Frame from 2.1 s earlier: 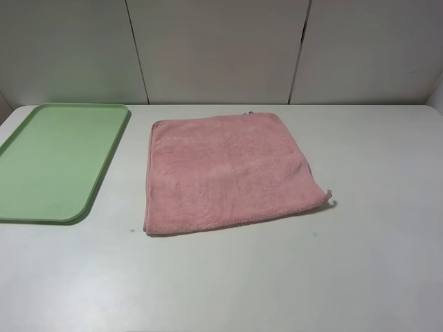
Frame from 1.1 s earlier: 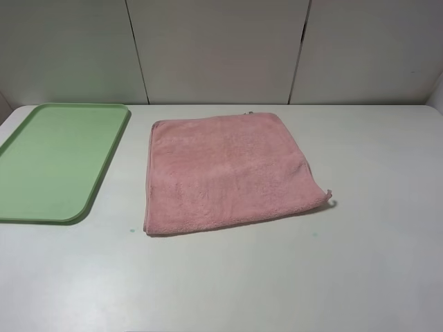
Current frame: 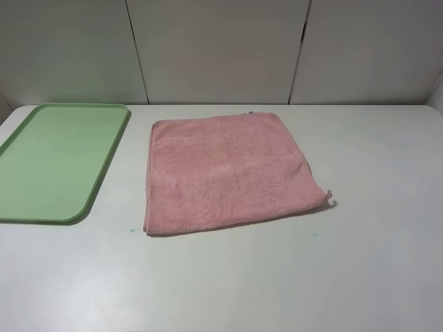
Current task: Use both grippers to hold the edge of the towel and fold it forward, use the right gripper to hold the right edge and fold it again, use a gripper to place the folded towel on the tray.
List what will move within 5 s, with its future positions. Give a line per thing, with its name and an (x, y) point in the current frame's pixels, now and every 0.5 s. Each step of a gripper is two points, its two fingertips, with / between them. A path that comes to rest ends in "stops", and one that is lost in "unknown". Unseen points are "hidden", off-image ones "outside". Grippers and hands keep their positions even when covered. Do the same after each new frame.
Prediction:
left gripper: outside outside (30, 212)/(19, 166) (91, 242)/(89, 182) (114, 262)/(121, 194) (122, 259)/(129, 194) (127, 255)/(132, 190) (141, 249)/(144, 185) (159, 257)/(161, 197) (170, 256)/(169, 199) (176, 252)/(173, 198)
right gripper: outside outside (362, 141)/(387, 109) (296, 191)/(310, 144) (302, 211)/(306, 163) (303, 227)/(299, 179) (307, 234)/(296, 186) (306, 235)/(296, 187) (306, 235)/(296, 187) (304, 236)/(295, 188) (302, 237)/(295, 189)

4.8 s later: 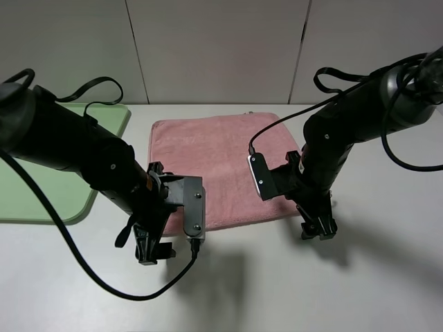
pink towel: (228, 171) (228, 171) (228, 172) (226, 176) (225, 176) (225, 183) (227, 192) (228, 201) (222, 215) (219, 223) (220, 220)
left gripper: (175, 254)/(172, 199) (178, 249)/(174, 198) (178, 246)/(175, 210) (176, 232)/(175, 226) (176, 232)/(175, 226) (171, 240)/(171, 235) (163, 250)/(164, 244) (142, 252)/(144, 245) (115, 256)/(116, 249) (101, 248)/(103, 240) (114, 216)/(115, 209)
right gripper: (302, 237)/(295, 189) (302, 237)/(295, 189) (298, 233)/(293, 196) (285, 213)/(285, 207) (282, 215)/(283, 209) (288, 220)/(288, 213) (297, 225)/(298, 219) (302, 232)/(304, 225) (307, 242)/(308, 234) (308, 240)/(309, 231) (302, 215)/(303, 207)

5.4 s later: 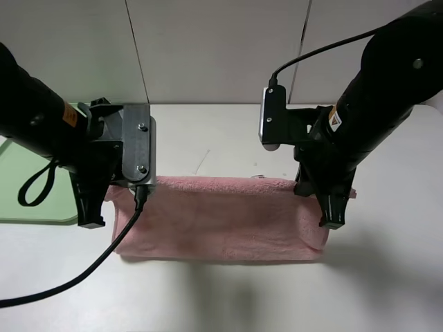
left gripper: (125, 188)/(125, 182) (140, 187)/(140, 182) (156, 187)/(155, 181) (167, 196)/(157, 155) (150, 179)/(133, 132) (137, 165)/(115, 114) outside outside outside outside outside
right gripper: (296, 192)/(297, 185) (290, 186)/(291, 180) (284, 181)/(286, 175) (286, 193)/(293, 157) (287, 188)/(299, 151) (288, 186)/(302, 150) (282, 195)/(290, 164) (282, 203)/(288, 170) (281, 205)/(287, 172) (278, 205)/(303, 181) (276, 206)/(323, 191)

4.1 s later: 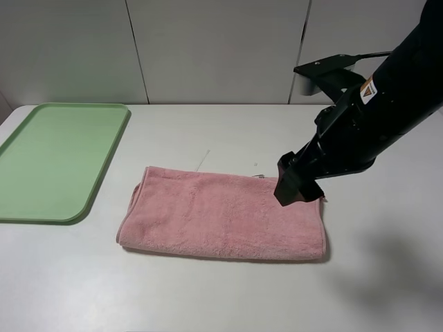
pink towel: (224, 216) (224, 216) (224, 216) (224, 216) (224, 216) (224, 216) (229, 214) (238, 210) (258, 200) (299, 176) (317, 171)
right gripper: (280, 205)/(287, 172) (278, 205)/(307, 183) (276, 206)/(326, 193) (280, 210)/(334, 201) (284, 219)/(333, 209) (282, 225)/(329, 215) (292, 219)/(302, 216) (301, 209)/(306, 207) (318, 183)/(322, 181) (352, 148)/(356, 147) (363, 145)/(367, 143)

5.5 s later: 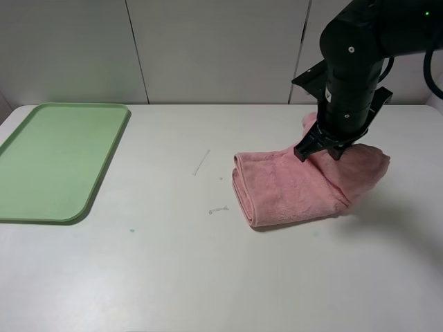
pink towel: (307, 176) (293, 180) (285, 183) (286, 186) stops
right gripper: (336, 159)/(340, 157) (306, 165)/(310, 163) (281, 172)/(309, 162) (268, 174)/(312, 159) (270, 176)/(327, 156) (311, 170)/(375, 147) (367, 204)/(440, 187) (433, 254)/(442, 267) outside outside outside

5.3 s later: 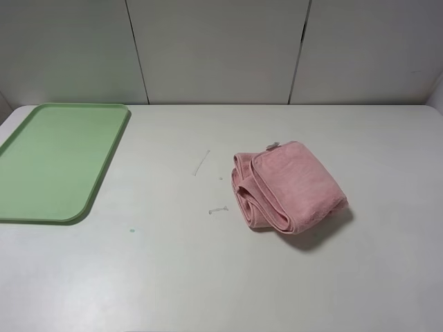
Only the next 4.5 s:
left gripper: outside outside outside (13, 160)/(0, 158) (84, 159)/(44, 156) (189, 171)/(130, 166) (250, 184)/(194, 180) (269, 191)/(215, 188) (275, 194)/(224, 192) (269, 194)/(237, 191)

